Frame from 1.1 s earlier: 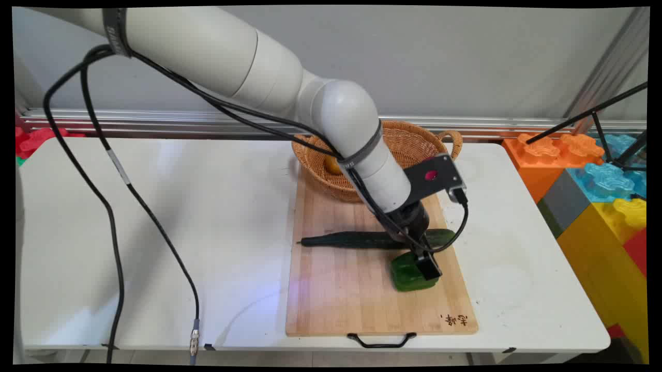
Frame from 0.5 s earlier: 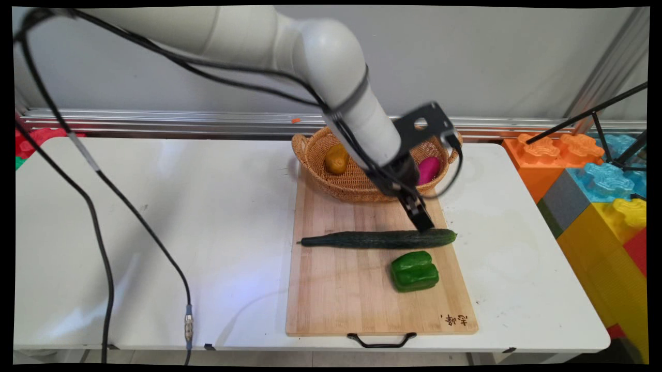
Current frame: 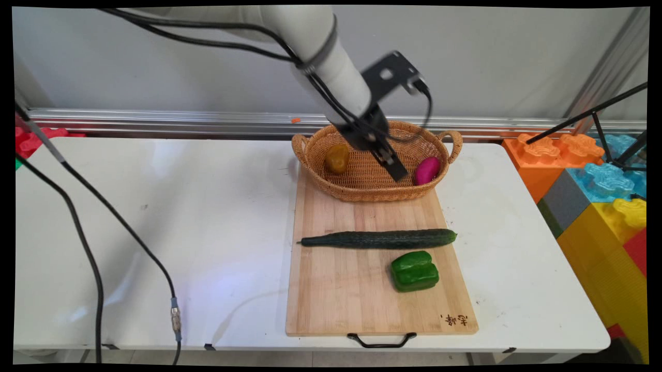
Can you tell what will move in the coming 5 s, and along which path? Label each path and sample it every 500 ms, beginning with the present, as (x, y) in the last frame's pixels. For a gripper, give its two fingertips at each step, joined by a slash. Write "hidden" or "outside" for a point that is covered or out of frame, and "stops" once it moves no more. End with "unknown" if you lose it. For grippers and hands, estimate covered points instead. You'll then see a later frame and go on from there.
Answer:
yellow-brown potato: (337, 159) (337, 159) (337, 159) (337, 159) (337, 159) (339, 160) (348, 156) (359, 162) (371, 177) (364, 206) (345, 240)
black two-finger gripper: (401, 179)/(390, 163) (367, 147)/(356, 135) (351, 143)/(334, 132) (351, 151)/(330, 140) (354, 159)/(329, 149) (358, 167)/(334, 155) (361, 166)/(343, 152) (367, 174)/(353, 158) (376, 191)/(365, 172) (366, 222)/(360, 199) (342, 256)/(341, 232)

